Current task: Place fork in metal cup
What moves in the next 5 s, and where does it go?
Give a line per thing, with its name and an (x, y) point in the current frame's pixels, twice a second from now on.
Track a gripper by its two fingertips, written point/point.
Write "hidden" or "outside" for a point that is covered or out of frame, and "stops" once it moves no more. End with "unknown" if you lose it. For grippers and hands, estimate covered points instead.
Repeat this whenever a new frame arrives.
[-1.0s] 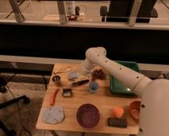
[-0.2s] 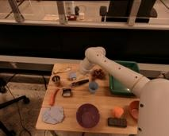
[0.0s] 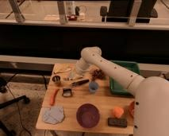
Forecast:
fork: (67, 79) (56, 78) (54, 78) (52, 78) (51, 77) (52, 78) stops
robot's right gripper: (73, 78)/(72, 76) (61, 76)/(61, 74) (56, 75)/(56, 74) (53, 76)/(52, 74) (51, 76)/(51, 75) (52, 77)/(51, 75) (53, 77)/(53, 76) (54, 77)/(53, 76) (53, 78)/(52, 77) stops

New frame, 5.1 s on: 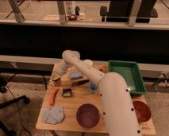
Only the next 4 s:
robot's right gripper: (53, 79)/(52, 77) (53, 78)/(53, 77) (54, 78)/(53, 77) (54, 78)/(53, 77) (54, 79)/(53, 77) (54, 79)/(53, 77) (54, 79)/(53, 77) (53, 79)/(52, 77) (55, 83)/(50, 72)

